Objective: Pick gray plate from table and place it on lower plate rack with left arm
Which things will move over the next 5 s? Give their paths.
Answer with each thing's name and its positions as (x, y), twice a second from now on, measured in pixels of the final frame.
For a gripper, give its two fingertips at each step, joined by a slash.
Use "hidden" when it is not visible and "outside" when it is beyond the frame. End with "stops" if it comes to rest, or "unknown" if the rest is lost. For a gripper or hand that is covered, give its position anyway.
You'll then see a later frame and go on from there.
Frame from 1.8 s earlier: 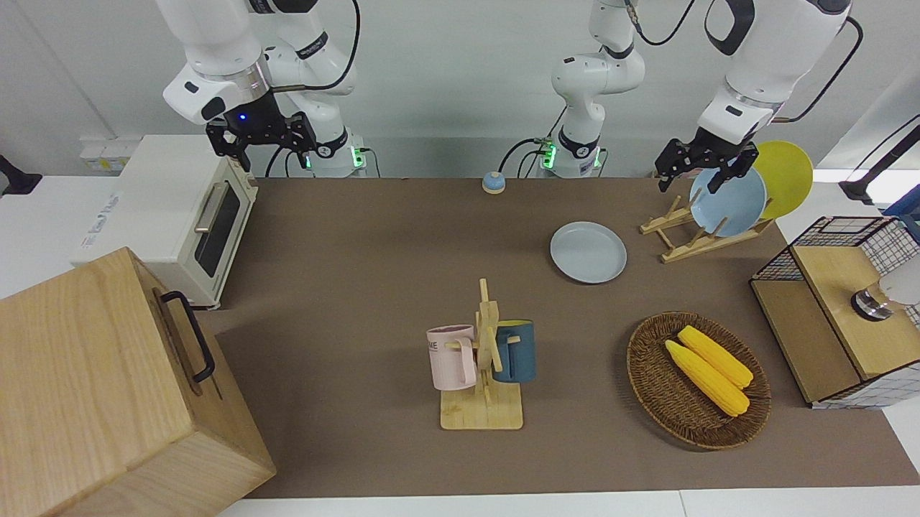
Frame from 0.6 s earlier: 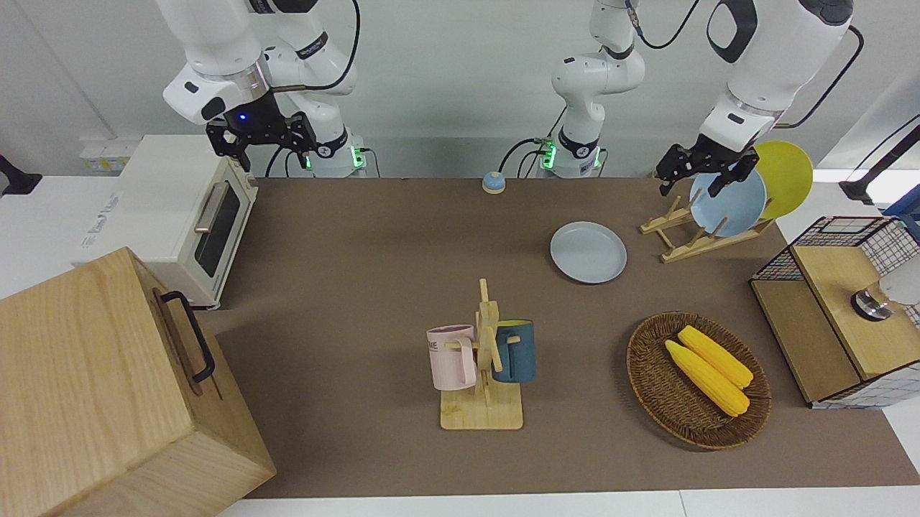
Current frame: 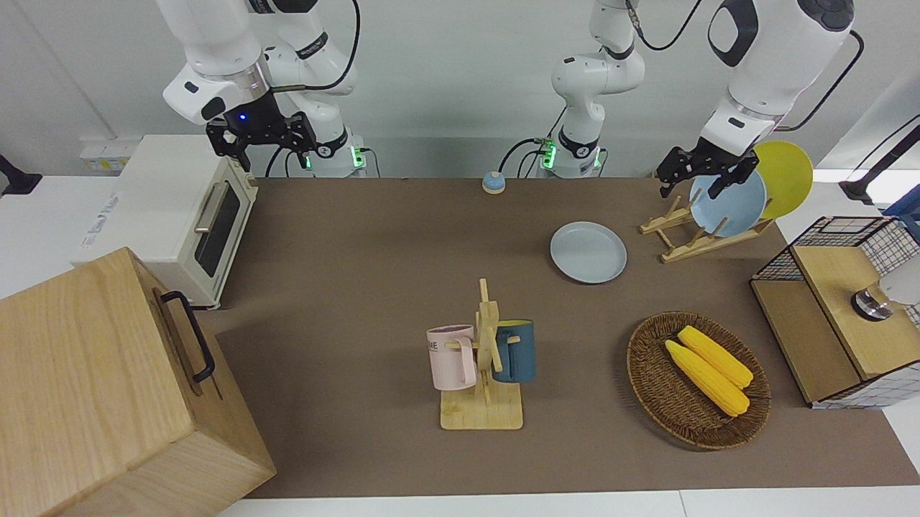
robot's left gripper: (665, 194)/(710, 195) (665, 196)/(709, 197) (663, 200)/(706, 200) (655, 213)/(697, 213) (644, 230)/(682, 228) (628, 237)/(664, 236) (620, 245)/(654, 243) (611, 246)/(644, 245) (608, 248)/(640, 247) (617, 251)/(629, 251) (621, 251)/(623, 251)

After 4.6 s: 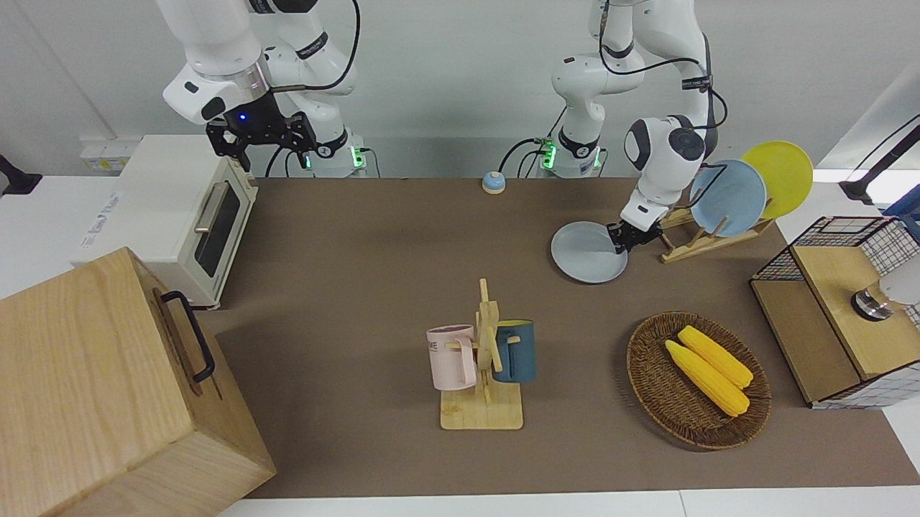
gray plate: (589, 251) (594, 247) (599, 242) (604, 235) (613, 219) (635, 212) (660, 206) (682, 202) (689, 206) (693, 210) (689, 217)
robot's left gripper: (619, 251)/(625, 251) (622, 251)/(623, 251) (631, 247)/(632, 247) (645, 228)/(646, 228) (656, 211)/(657, 211) (677, 205)/(678, 205) (704, 191)/(706, 190) (723, 180)/(725, 179) (731, 177)/(733, 176) (724, 186)/(726, 185) (720, 192)/(722, 191)

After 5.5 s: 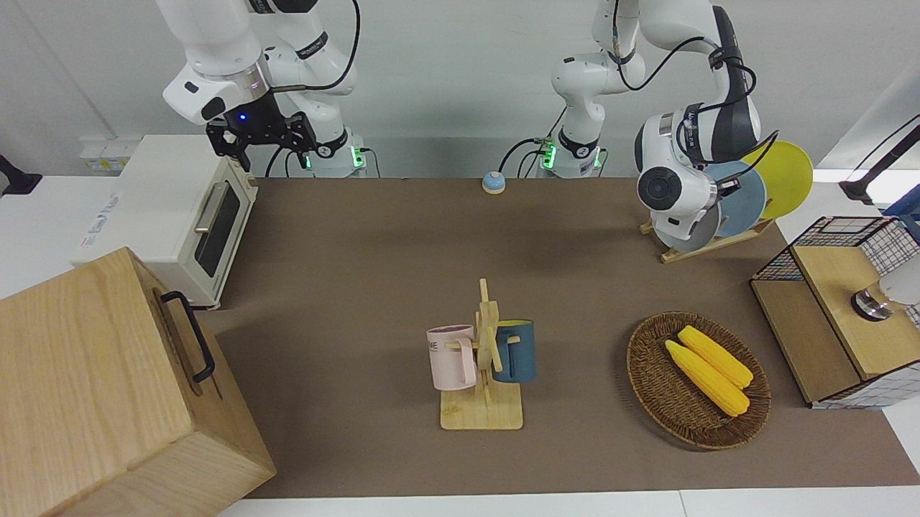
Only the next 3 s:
robot's left gripper: (717, 196)/(719, 195) (703, 202)/(732, 189) (692, 203)/(733, 188) (674, 205)/(717, 191) (653, 204)/(695, 193) (653, 202)/(697, 197) (652, 200)/(697, 201)

